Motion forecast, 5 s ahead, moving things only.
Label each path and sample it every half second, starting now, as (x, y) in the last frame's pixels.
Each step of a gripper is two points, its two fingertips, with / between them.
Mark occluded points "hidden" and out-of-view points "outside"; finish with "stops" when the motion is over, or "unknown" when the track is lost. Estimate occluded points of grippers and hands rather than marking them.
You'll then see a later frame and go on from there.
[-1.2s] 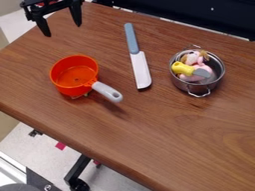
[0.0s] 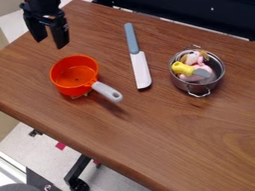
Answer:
orange pan with grey handle: (81, 79) (81, 79) (81, 79) (81, 82) (76, 80) (73, 42) (72, 19) (74, 22) (71, 26) (78, 31) (88, 37)
black robot gripper: (39, 41)/(61, 48) (44, 52)/(61, 63) (52, 68)/(68, 80) (58, 75)/(68, 82) (57, 73)/(61, 75) (47, 50)/(52, 48) (47, 38)/(52, 33) (58, 42)/(61, 38) (63, 48)/(65, 43) (70, 53)/(72, 48) (79, 58)/(82, 53)

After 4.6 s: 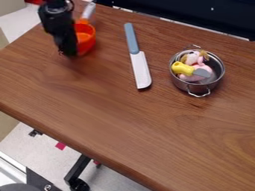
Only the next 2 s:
orange pan with grey handle: (78, 34) (91, 38) (94, 40) stops
black robot gripper: (70, 56)/(73, 51) (81, 59)/(84, 54) (78, 56)/(87, 43) (72, 44)/(85, 28) (69, 27)/(85, 10)

